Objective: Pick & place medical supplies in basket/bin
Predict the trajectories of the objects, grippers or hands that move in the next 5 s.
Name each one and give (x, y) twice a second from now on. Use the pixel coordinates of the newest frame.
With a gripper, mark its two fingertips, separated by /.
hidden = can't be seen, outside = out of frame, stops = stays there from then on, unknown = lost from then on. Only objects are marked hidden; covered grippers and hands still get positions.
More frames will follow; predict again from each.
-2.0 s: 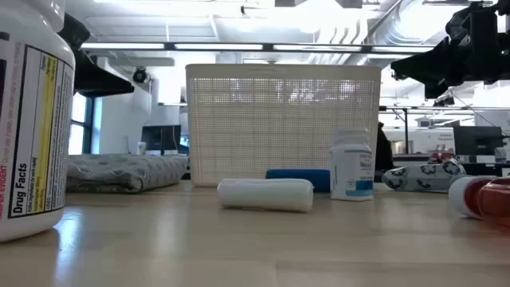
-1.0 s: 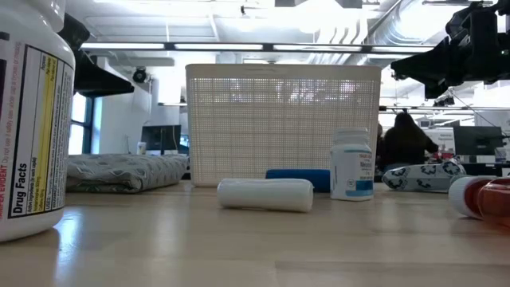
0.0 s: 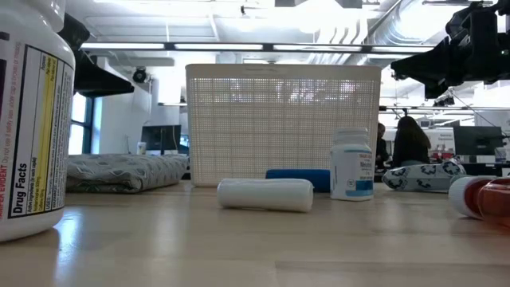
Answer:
green bandage roll: hidden hidden hidden hidden hidden hidden hidden hidden (473, 185) (451, 148) (384, 66)
robot's left gripper: (133, 87)/(129, 83) (133, 86)/(130, 82) (131, 89)/(128, 74) (132, 90)/(130, 74) (131, 93)/(133, 78) (132, 90)/(134, 75) (136, 42)/(131, 25) (135, 49)/(125, 32) (134, 61)/(124, 44) stops
robot's right gripper: (391, 67)/(391, 67) (391, 67)/(391, 67) (391, 67)/(391, 67) (391, 62)/(391, 62) (392, 50)/(391, 51) (401, 87)/(403, 97) (497, 162)/outside (487, 191)/outside (495, 206)/outside (496, 187)/(499, 186) (357, 44)/(360, 47)

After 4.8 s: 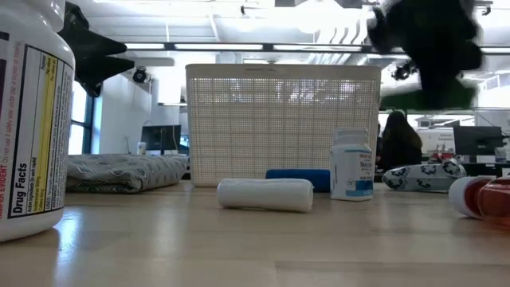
green bandage roll: (427, 99) (320, 16) hidden hidden hidden hidden hidden hidden hidden hidden hidden
robot's right gripper: (422, 106)/(425, 108) (316, 28)/(318, 31) (304, 55)/(306, 57) (289, 90)/(291, 91) (296, 139)/(299, 139) (302, 162)/(305, 162) (306, 168)/(309, 168) (307, 168)/(314, 167) (313, 156)/(321, 155) (301, 83)/(311, 86) (292, 27)/(299, 36)

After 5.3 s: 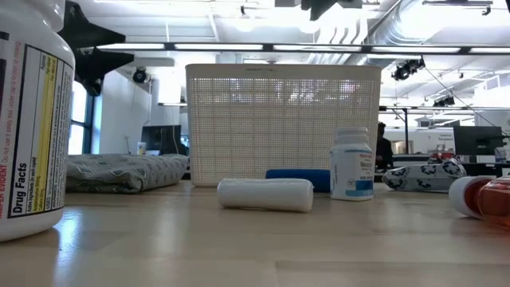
small white bottle with blue label: (352, 164) (352, 164) (352, 164) (352, 164) (352, 164) (352, 164) (352, 164) (350, 164) (343, 162) (333, 163) (335, 164)
robot's left gripper: (133, 57)/(124, 36) (129, 35)/(114, 11) (125, 30)/(107, 4) (125, 44)/(108, 18) (124, 65)/(110, 41) (129, 58)/(114, 34) stops
robot's right gripper: (307, 11)/(313, 23) outside/(315, 10) (340, 22)/(338, 30) (348, 32)/(345, 40) (389, 102)/(383, 104) (350, 114)/(352, 122) (343, 126)/(344, 131) (350, 134)/(350, 137) (351, 138)/(350, 140) (338, 131)/(338, 135) (322, 127)/(324, 131)

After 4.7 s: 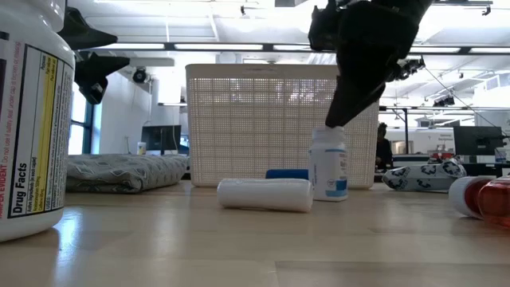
small white bottle with blue label: (328, 164) (339, 164) (340, 164) (338, 163) hidden hidden hidden hidden hidden hidden hidden
robot's right gripper: (328, 125)/(329, 130) (320, 129)/(323, 133) (335, 137)/(336, 140) (329, 132)/(330, 135) outside (272, 13)/(278, 21) (282, 84)/(289, 90) (290, 131)/(296, 134) (297, 148)/(303, 150) (294, 146)/(302, 150) (283, 103)/(292, 110)

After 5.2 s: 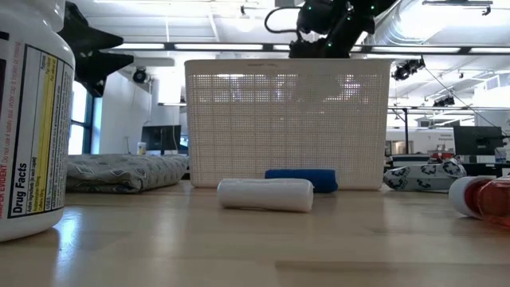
large white medicine bottle: (32, 120) (32, 120) (32, 120) (32, 120) (32, 120) (32, 120) (32, 120) (33, 120) (37, 120) (40, 120) (108, 78)
robot's left gripper: (133, 58)/(121, 39) (130, 55)/(116, 34) (126, 39)/(107, 14) (124, 13)/outside (154, 25)/outside outside outside (85, 39)/outside (72, 44)/outside (79, 44)/outside (100, 4)/outside
robot's right gripper: (291, 104)/(300, 111) (286, 55)/(295, 63) outside/(318, 5) outside/(336, 8) (329, 31)/(336, 46) (376, 78)/(373, 95) (368, 27)/(361, 57) stops

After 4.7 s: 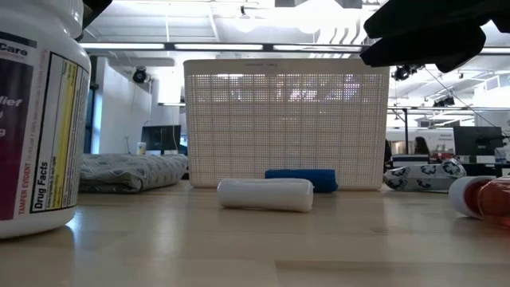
large white medicine bottle: (41, 120) (152, 50) (219, 23) (220, 59) (221, 96) (226, 116) hidden hidden hidden hidden hidden
robot's left gripper: (79, 45)/outside outside outside outside (234, 67)/(239, 63) (230, 108)/(235, 104) (230, 112)/(236, 110) (230, 102)/(239, 97) (228, 108)/(239, 104) (225, 110)/(236, 107) (234, 109)/(239, 108)
robot's right gripper: (369, 31)/(362, 59) (369, 28)/(361, 58) (377, 28)/(365, 61) (376, 28)/(365, 61) (375, 31)/(364, 62) (376, 33)/(364, 63) (364, 52)/(358, 73) (350, 66)/(348, 84) (352, 67)/(350, 86) stops

